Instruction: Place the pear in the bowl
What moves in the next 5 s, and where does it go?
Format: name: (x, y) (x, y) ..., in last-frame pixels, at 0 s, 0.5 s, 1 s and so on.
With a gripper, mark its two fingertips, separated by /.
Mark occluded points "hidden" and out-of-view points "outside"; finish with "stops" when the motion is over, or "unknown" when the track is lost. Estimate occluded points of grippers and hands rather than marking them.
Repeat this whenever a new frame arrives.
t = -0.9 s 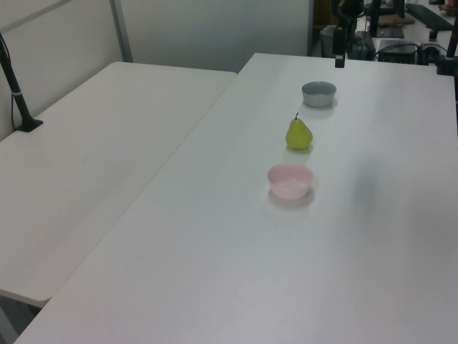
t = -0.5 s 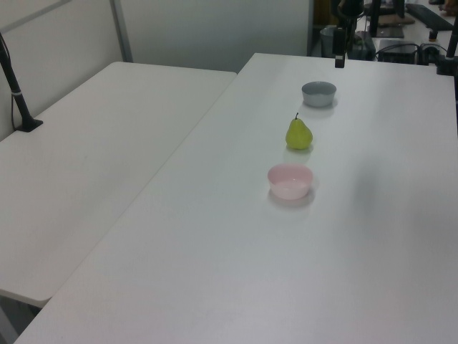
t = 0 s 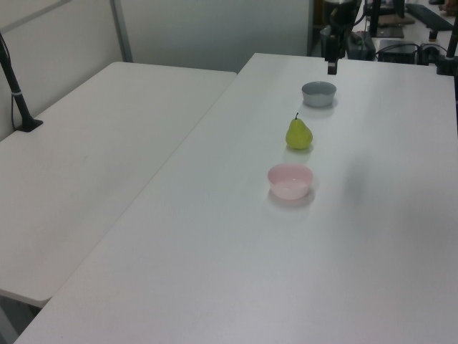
green pear: (299, 135) (299, 135) (299, 135) (298, 137) (296, 138) (295, 132) (293, 125) (287, 138) (289, 150) (292, 161) (291, 167)
gripper: (340, 58)/(332, 74) (316, 94)/(308, 110) (304, 119)/(296, 136) (300, 129)/(293, 146) (299, 133)/(293, 146) (298, 128)/(292, 141) (295, 121)/(289, 135) (291, 132)/(285, 147) (292, 143)/(287, 159) (294, 155)/(289, 170) (293, 162)/(289, 178)

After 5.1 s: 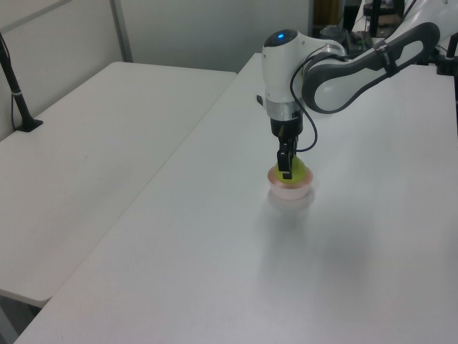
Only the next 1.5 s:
gripper: (292, 162)/(288, 178) (292, 157)/(285, 178) (294, 128)/(286, 148) (325, 72)/(316, 89)

